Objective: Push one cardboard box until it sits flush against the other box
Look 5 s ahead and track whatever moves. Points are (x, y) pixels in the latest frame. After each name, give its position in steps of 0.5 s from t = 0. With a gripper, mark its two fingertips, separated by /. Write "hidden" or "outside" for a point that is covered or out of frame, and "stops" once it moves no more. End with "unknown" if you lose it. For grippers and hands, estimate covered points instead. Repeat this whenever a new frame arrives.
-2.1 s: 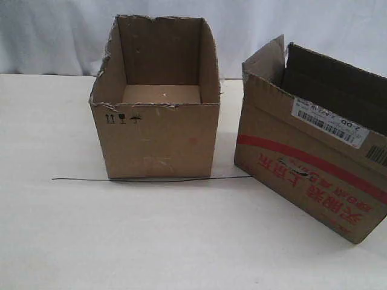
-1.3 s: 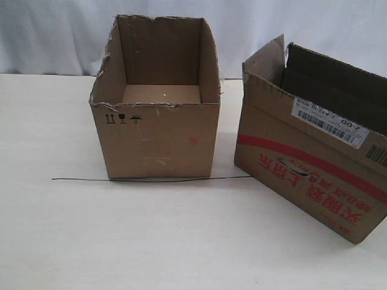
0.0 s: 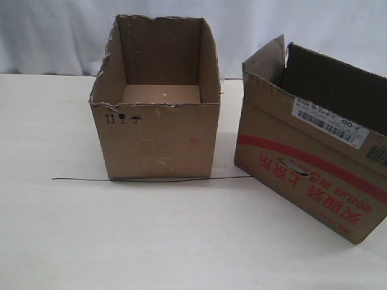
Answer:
cardboard box with red print: (319, 138) (304, 123) (292, 108) (279, 94) (279, 94) (275, 95) (265, 97) (261, 97) (260, 98) stops
robot's right gripper: outside (362, 174)/(364, 174) (311, 149)/(313, 150) (367, 48)/(370, 48) (383, 87)/(385, 88) (323, 107)/(325, 108) (300, 109)/(302, 110) (297, 118)/(298, 120) (282, 127)/(283, 129) (280, 123)/(281, 125) (279, 120)/(280, 121)

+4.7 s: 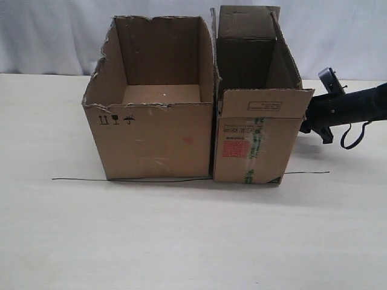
robot's right gripper: (279, 121)/(281, 123) (279, 118)/(280, 119) (297, 104)/(298, 105) (372, 109)/(375, 110) outside outside outside outside outside outside outside

